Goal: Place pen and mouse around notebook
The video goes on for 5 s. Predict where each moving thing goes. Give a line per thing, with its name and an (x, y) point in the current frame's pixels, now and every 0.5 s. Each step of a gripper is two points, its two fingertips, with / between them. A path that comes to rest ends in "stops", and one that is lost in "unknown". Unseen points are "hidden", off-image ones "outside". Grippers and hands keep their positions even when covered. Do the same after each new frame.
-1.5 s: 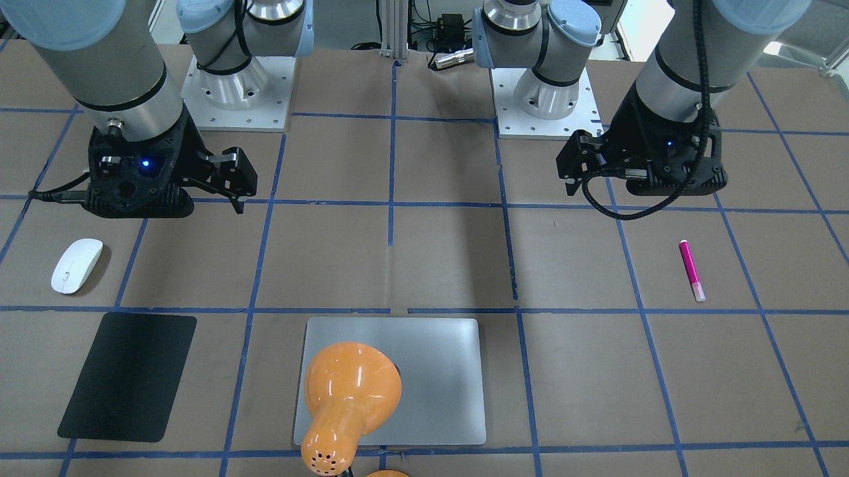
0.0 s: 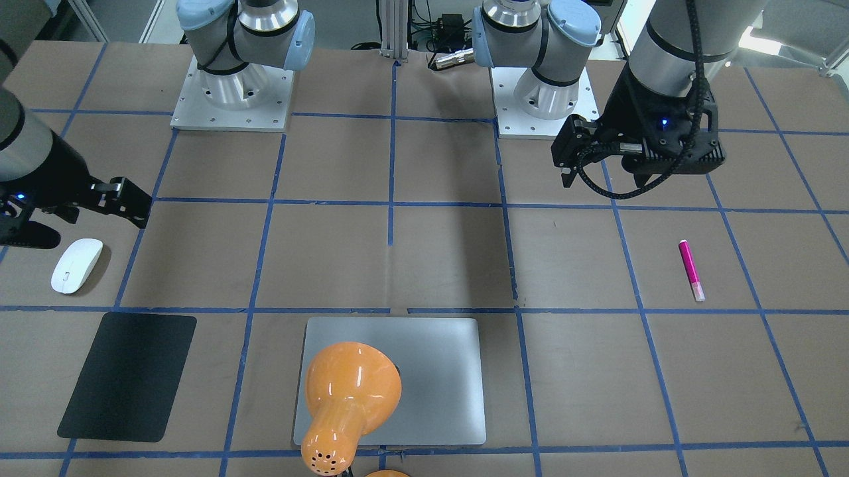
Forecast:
white computer mouse: (77, 265) (77, 265) (77, 265) (77, 265) (73, 265) (66, 266) (78, 302) (99, 356) (111, 382) (115, 383) (119, 384)
pink pen: (691, 270) (691, 270) (691, 270) (691, 270) (692, 270) (694, 270) (657, 270) (601, 269) (542, 268) (482, 266) (422, 263)
robot's left gripper: (635, 183)/(569, 183) (696, 207)/(636, 210) (719, 250)/(671, 249) (717, 261)/(673, 259) (714, 268)/(674, 265) (696, 270)/(685, 269) (681, 269)/(673, 269) (618, 267)/(611, 271) (525, 264)/(520, 271) (443, 259)/(441, 267) (398, 260)/(398, 268)
robot's right gripper: (144, 222)/(80, 217) (85, 250)/(31, 244) (90, 268)/(40, 261) (95, 271)/(48, 265) (97, 266)/(53, 262) (91, 266)/(59, 263) (97, 298)/(61, 296) (130, 371)/(92, 370) (142, 379)/(97, 376) (151, 365)/(93, 363) (203, 278)/(138, 280)

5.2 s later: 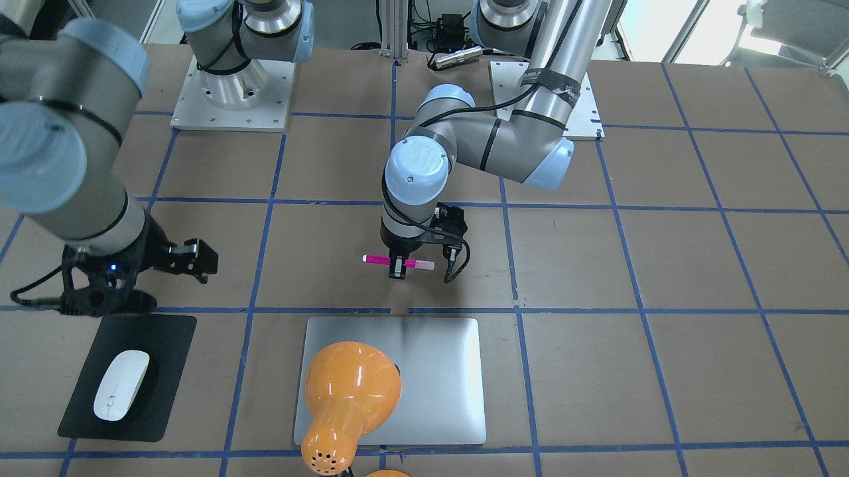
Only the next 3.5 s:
robot's left gripper: (393, 256)/(392, 264) (406, 237)/(394, 272) (499, 193)/(456, 220) (594, 174)/(535, 176) (612, 180)/(551, 179) stops
robot's right gripper: (216, 241)/(151, 242) (235, 197)/(168, 199) (251, 197)/(183, 200) (261, 199)/(194, 204) (248, 200)/(181, 203) stops

